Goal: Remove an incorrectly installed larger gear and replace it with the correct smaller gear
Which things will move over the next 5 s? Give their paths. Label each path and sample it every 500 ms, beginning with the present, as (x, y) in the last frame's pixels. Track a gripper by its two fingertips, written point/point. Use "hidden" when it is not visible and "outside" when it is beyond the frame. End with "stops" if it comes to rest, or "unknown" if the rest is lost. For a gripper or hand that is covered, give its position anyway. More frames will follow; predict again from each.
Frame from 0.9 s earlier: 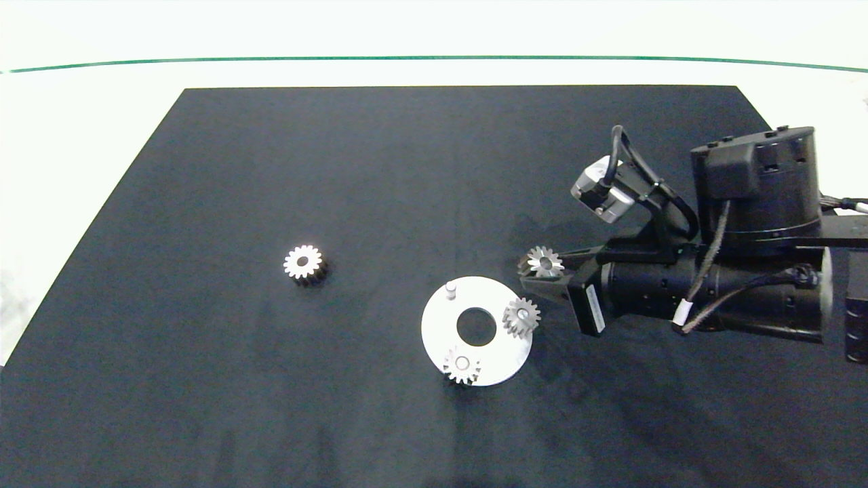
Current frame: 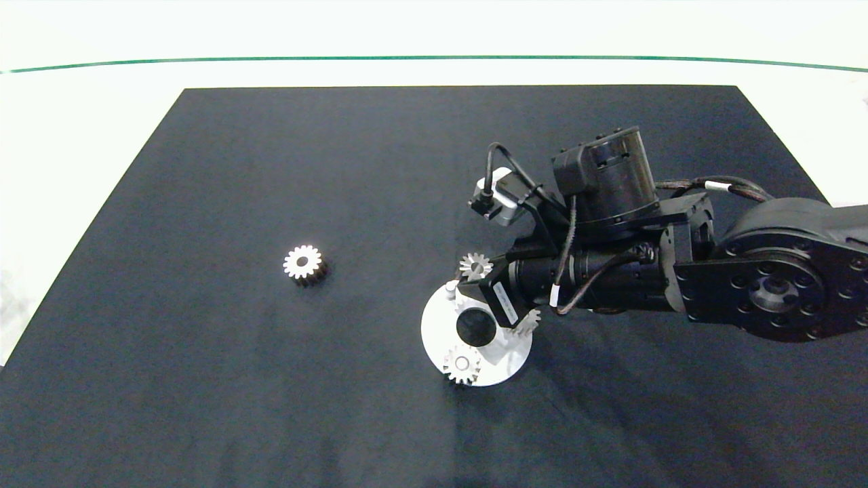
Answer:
small silver gear: (475, 270) (460, 273) (452, 276) (453, 277) (455, 278) (452, 285) stops
robot's right gripper: (466, 277)/(476, 268) (450, 277)/(460, 267) (445, 282)/(456, 272) (446, 283)/(457, 274) (451, 283)/(461, 274) (446, 292)/(456, 282) (446, 290)/(456, 281) (441, 284)/(451, 274) (442, 285)/(452, 275) (421, 305)/(472, 258) (419, 300)/(472, 254)

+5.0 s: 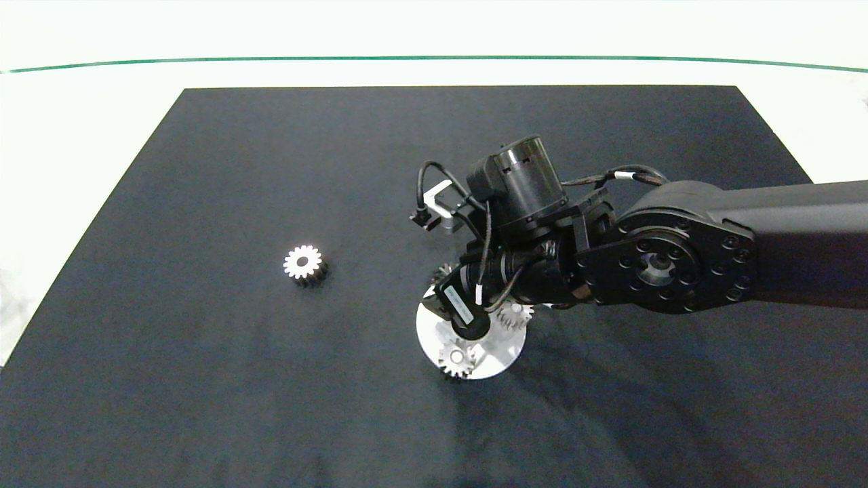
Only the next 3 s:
robot's right gripper: (419, 300)/(472, 254) (436, 289)/(491, 240) (476, 269)/(533, 224) (457, 266)/(512, 224) (444, 268)/(499, 227) (443, 271)/(496, 230) (449, 257)/(503, 219)

